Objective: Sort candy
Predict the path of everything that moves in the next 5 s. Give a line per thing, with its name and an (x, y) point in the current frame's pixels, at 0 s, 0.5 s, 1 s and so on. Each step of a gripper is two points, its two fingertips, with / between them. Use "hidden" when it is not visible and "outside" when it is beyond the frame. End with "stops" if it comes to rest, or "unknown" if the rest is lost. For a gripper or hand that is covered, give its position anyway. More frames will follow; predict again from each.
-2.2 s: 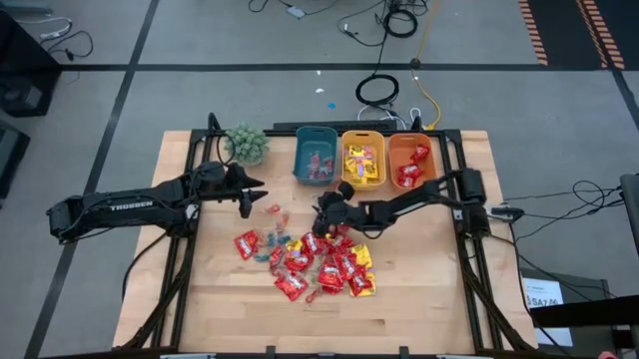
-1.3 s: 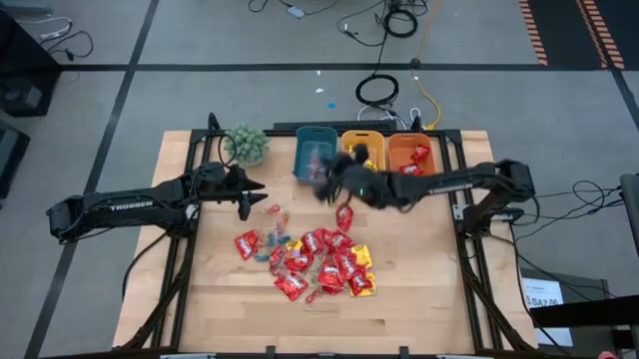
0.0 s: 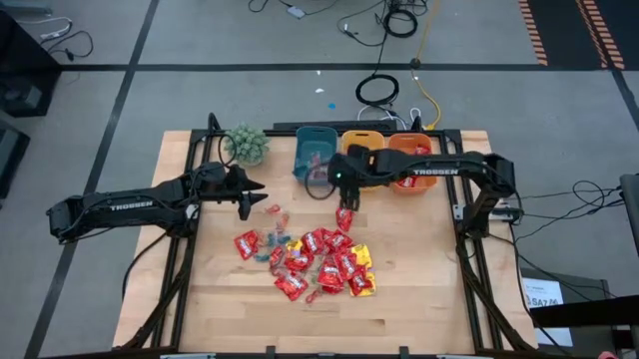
robot's left gripper: (265, 187)/(268, 196) (265, 187)/(268, 196) (265, 187)/(268, 196) (264, 189)/(267, 197) (264, 189)/(267, 197) (264, 189)/(267, 197) (265, 188)/(268, 197) (264, 187)/(268, 195) (256, 183)/(262, 195) (248, 180)/(254, 192) (247, 182)/(253, 194)
robot's right gripper: (342, 186)/(344, 173) (339, 197)/(337, 190) (329, 191)/(328, 186) (332, 190)/(330, 185) (333, 186)/(333, 185) (311, 171)/(311, 171) (307, 139)/(311, 133) (285, 180)/(291, 165) (265, 211)/(270, 196) (260, 217)/(265, 204) (284, 209)/(285, 203)

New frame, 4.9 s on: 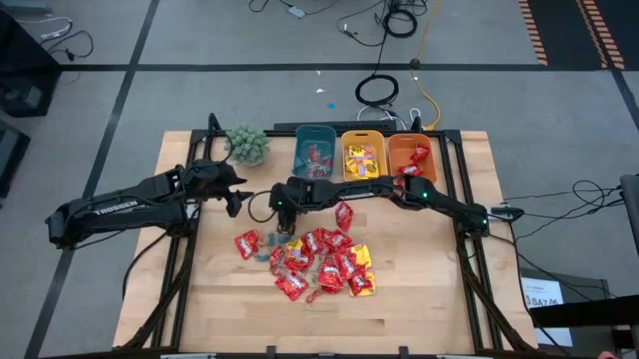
red Skittles packet: (344, 215) (344, 215) (344, 215) (344, 215) (344, 215) hidden (344, 215) (342, 215) (348, 205) (377, 175) (410, 160)
robot's left gripper: (247, 182)/(253, 194) (248, 183)/(254, 196) (248, 184)/(254, 197) (248, 184)/(254, 196) (248, 184)/(254, 196) (250, 182)/(256, 194) (257, 175)/(261, 188) (260, 181)/(262, 195) stops
robot's right gripper: (280, 213)/(283, 203) (285, 183)/(285, 183) (320, 139)/(321, 138) (330, 160)/(340, 151) (345, 196)/(354, 184) (374, 210)/(386, 199) (348, 219)/(357, 207) (342, 217)/(350, 207) (347, 218)/(348, 217) (381, 161)/(381, 160) (421, 154)/(422, 153)

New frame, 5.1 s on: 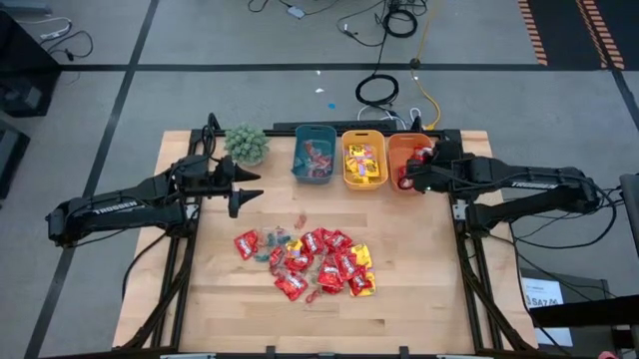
red Skittles packet: (247, 244) (247, 244) (247, 244) (247, 244) (247, 244) (247, 244) (248, 244) hidden hidden hidden (396, 150)
robot's left gripper: (261, 177)/(264, 192) (261, 176)/(264, 191) (258, 168)/(265, 188) (259, 172)/(265, 192) (245, 198)/(256, 215) (236, 224)/(252, 238) (233, 235)/(248, 252) (229, 237)/(233, 241) (249, 217)/(250, 219) (335, 164)/(336, 166) (409, 146)/(411, 151)
robot's right gripper: (426, 154)/(428, 154) (418, 151)/(435, 151) (409, 165)/(429, 164) (405, 175)/(424, 172) (401, 192)/(419, 185) (397, 202)/(414, 193) (395, 212)/(412, 201) (394, 208)/(411, 198) (392, 216)/(409, 205) (390, 240)/(407, 230) (391, 246)/(409, 241)

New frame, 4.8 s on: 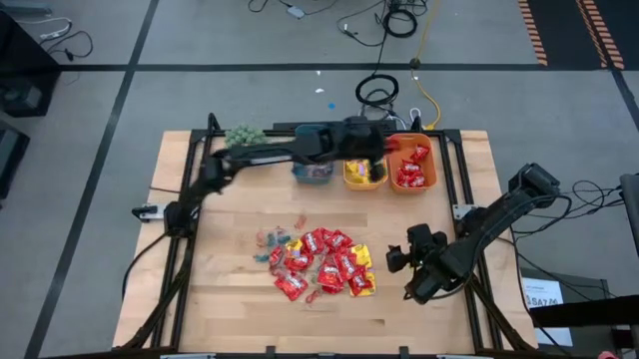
red Skittles packet: (390, 146) (403, 157) (402, 159) (399, 170) stops
yellow Starburst packet: (360, 256) (360, 256) (360, 256) (360, 256) (360, 256) (360, 256) (364, 255) (361, 250) (351, 239) (342, 230) (342, 230)
red Skittles packet: (339, 242) (339, 242) (339, 242) (339, 242) (339, 242) (339, 242) (339, 237) (337, 232) (334, 226) (332, 221) (332, 221)
robot's left gripper: (391, 147)/(392, 149) (409, 148)/(413, 160) (407, 146)/(412, 159) (375, 132)/(379, 144) (345, 161)/(347, 169) (277, 196)/(278, 202) (257, 201)/(257, 207) (254, 204)/(254, 211) (250, 198)/(251, 205) stops
robot's right gripper: (390, 245)/(408, 239) (391, 249)/(409, 244) (391, 249)/(409, 244) (389, 247)/(406, 242) (384, 252)/(401, 244) (367, 253)/(379, 235) (357, 259)/(367, 245) (378, 234)/(379, 234) (356, 223)/(356, 223) (349, 223)/(350, 222) (349, 223)/(350, 222)

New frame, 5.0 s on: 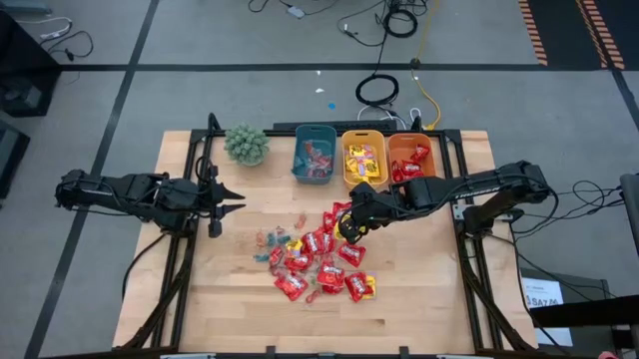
yellow Starburst packet: (342, 230) (346, 221) (340, 232) (336, 239) (336, 242) (336, 245) (343, 226) (354, 193) (364, 159) (367, 153) (367, 154)
red Skittles packet: (343, 213) hidden hidden (353, 232) stops
robot's left gripper: (246, 198)/(246, 205) (246, 198)/(246, 205) (246, 198)/(246, 205) (246, 198)/(246, 205) (245, 196)/(246, 203) (245, 194)/(246, 201) (245, 191)/(246, 199) (246, 175)/(249, 182) (249, 183)/(252, 189) (252, 192)/(253, 199) (252, 196)/(253, 203)
robot's right gripper: (349, 223)/(350, 222) (349, 223)/(350, 222) (346, 220)/(348, 218) (347, 219)/(347, 219) (335, 217)/(338, 215) (336, 246)/(343, 237) (340, 235)/(340, 235) (357, 161)/(357, 161) (363, 134)/(372, 129) (359, 149)/(369, 140) (362, 194)/(374, 188)

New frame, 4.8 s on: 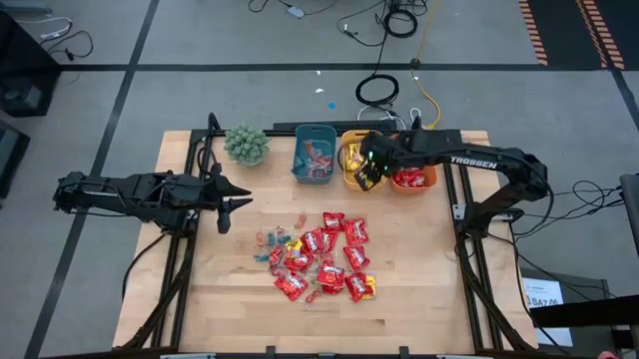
red Skittles packet: (355, 231) (355, 231) hidden hidden (402, 164) stops
robot's left gripper: (252, 193)/(253, 199) (252, 198)/(253, 205) (253, 205)/(253, 212) (253, 205)/(253, 212) (254, 205)/(254, 213) (255, 205)/(254, 213) (255, 205)/(255, 211) (255, 191)/(257, 206) (254, 197)/(256, 216) (258, 214)/(262, 231) (258, 230)/(263, 239)
robot's right gripper: (366, 175)/(377, 167) (358, 213)/(370, 210) (354, 233)/(365, 230) (377, 191)/(379, 190) (417, 138)/(425, 134) (423, 148)/(438, 140) (396, 171)/(406, 164) (399, 210)/(406, 201) (387, 246)/(392, 237) (387, 271)/(390, 260) (396, 282)/(396, 270)

